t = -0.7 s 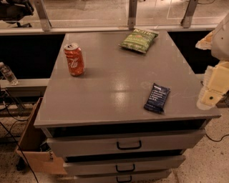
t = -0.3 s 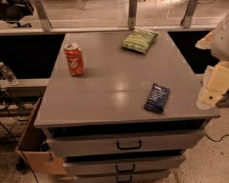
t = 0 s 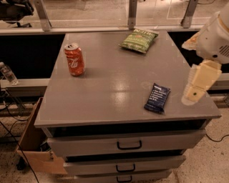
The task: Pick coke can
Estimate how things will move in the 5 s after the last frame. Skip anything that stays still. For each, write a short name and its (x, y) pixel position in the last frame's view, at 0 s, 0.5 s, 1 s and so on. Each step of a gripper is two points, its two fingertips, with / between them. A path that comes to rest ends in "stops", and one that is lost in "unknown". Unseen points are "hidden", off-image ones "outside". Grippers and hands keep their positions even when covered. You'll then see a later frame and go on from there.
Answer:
red coke can: (74, 60) (74, 60) (74, 60) (74, 60) (74, 60) (74, 60) (74, 60) (74, 60) (75, 58) (80, 54) (92, 44)
robot gripper: (187, 102)/(183, 46) (142, 94)/(140, 47) (123, 92)/(122, 48) (116, 92)/(118, 49) (101, 86)/(106, 46) (84, 78)/(93, 43) (73, 74)/(86, 43) (63, 71)/(76, 46) (60, 67)/(71, 48) (65, 59)/(74, 44) (79, 48)/(88, 35)

